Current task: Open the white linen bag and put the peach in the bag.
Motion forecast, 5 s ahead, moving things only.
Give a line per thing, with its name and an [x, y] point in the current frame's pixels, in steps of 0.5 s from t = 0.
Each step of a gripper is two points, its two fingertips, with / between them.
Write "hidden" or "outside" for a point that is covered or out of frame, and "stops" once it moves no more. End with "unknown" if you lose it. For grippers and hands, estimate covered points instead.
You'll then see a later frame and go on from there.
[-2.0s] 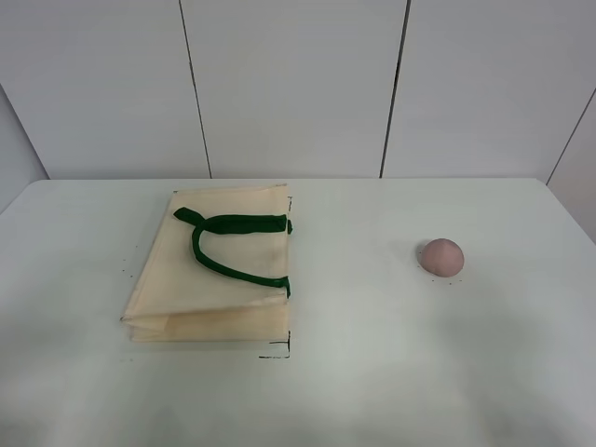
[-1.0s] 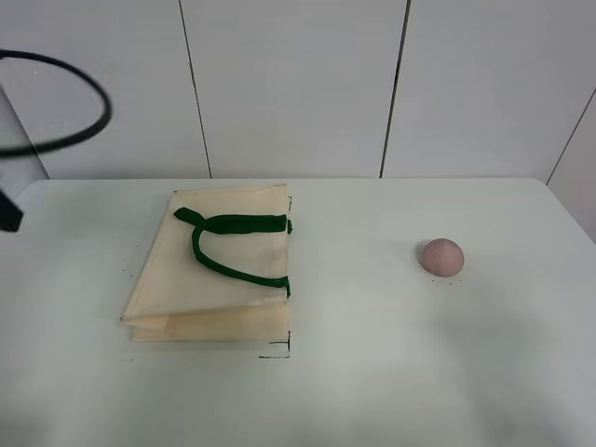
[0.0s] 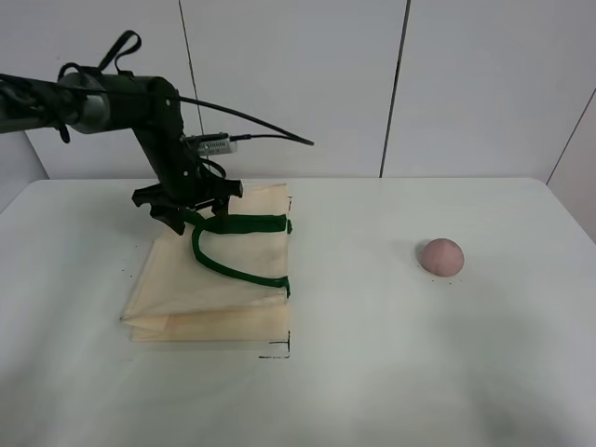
white linen bag with green handles: [214, 265] [214, 265] [213, 265] [210, 257] [210, 233] [225, 221] [226, 221] [226, 221] [226, 221] [224, 219] [221, 217]
pink peach: [442, 257] [442, 257] [442, 257] [442, 257] [442, 257] [442, 257] [442, 257] [442, 257] [443, 258] [439, 180] [316, 126]
left gripper: [181, 235]/[223, 225] [181, 257]/[223, 255] [187, 246]/[212, 245] [185, 181]/[191, 180] [170, 76]/[176, 75] [164, 61]/[171, 60] [167, 61]/[173, 60] [168, 61]/[174, 60] [168, 61]/[174, 60] [165, 57]/[172, 56] [161, 50]/[168, 50]
right gripper: outside outside outside outside outside outside [440, 238]/[496, 234] [424, 257]/[477, 251] [431, 264]/[443, 262] [430, 187]/[437, 184] [306, 133]/[313, 130]

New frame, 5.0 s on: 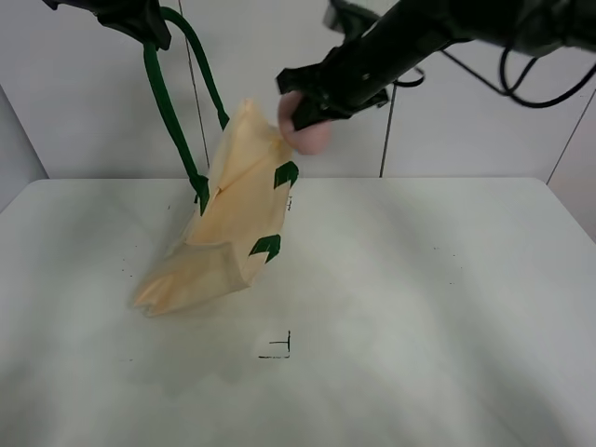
white linen bag with green handles: [221, 217] [219, 216] [226, 222] [227, 221] [226, 221] [226, 221] [226, 221] [227, 222] [229, 224] [234, 253] [236, 259]
pink peach: [304, 122] [241, 201] [216, 234] [210, 233] [210, 233] [210, 233] [210, 233] [210, 233] [213, 235] hidden hidden
left gripper: [161, 49]/[168, 49] [161, 49]/[168, 49] [162, 50]/[169, 49] [162, 50]/[169, 49] [162, 50]/[169, 49] [162, 50]/[169, 49] [162, 50]/[169, 49] [163, 52]/[169, 51] [165, 58]/[171, 57] [202, 164]/[209, 163] [185, 195]/[222, 193]
right gripper: [294, 129]/[302, 126] [232, 203]/[240, 201] [226, 213]/[278, 208] [341, 184]/[395, 176] [438, 171]/[495, 170] [466, 187]/[527, 186] [544, 267]/[594, 265] outside outside outside outside

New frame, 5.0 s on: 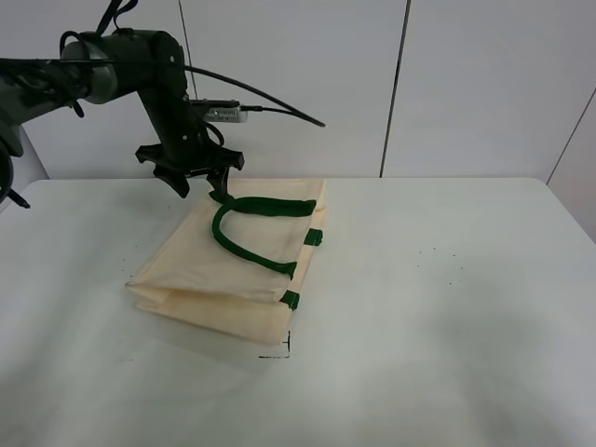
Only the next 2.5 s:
left gripper: [183, 197]/[223, 196] [115, 197]/[158, 196] [69, 207]/[119, 202] outside outside outside

